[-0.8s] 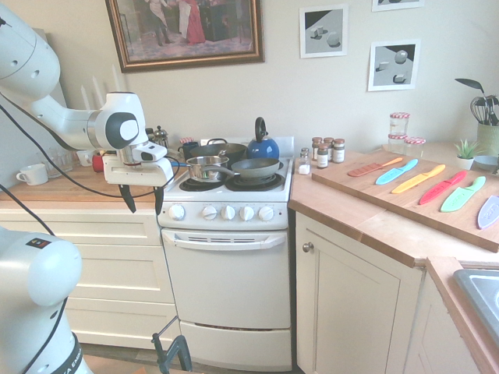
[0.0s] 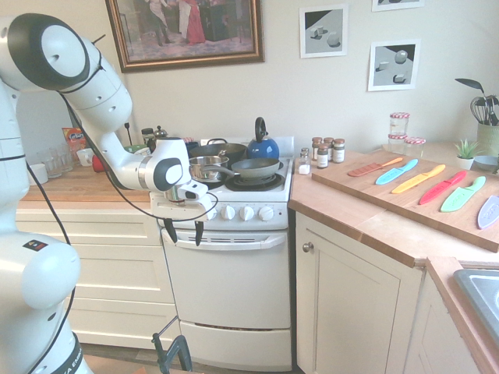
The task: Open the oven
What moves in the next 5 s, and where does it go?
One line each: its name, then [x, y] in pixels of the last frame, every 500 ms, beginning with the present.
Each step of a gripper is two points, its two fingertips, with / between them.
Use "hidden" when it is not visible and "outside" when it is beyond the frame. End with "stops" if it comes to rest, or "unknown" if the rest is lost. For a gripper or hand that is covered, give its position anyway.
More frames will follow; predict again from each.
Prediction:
white oven door: [229, 278] [229, 278] [229, 278] [228, 280] [226, 285] [228, 280] [229, 278] [229, 278] [226, 287] [223, 298] [221, 305]
robot gripper: [175, 242]/[197, 245] [191, 241]/[212, 244] [206, 242]/[226, 243] [212, 249]/[234, 249] [215, 263]/[238, 265] [205, 249]/[228, 251] [204, 241]/[226, 242] [209, 242]/[232, 243] [217, 268]/[242, 268] [223, 298]/[251, 296] [221, 314]/[249, 313]

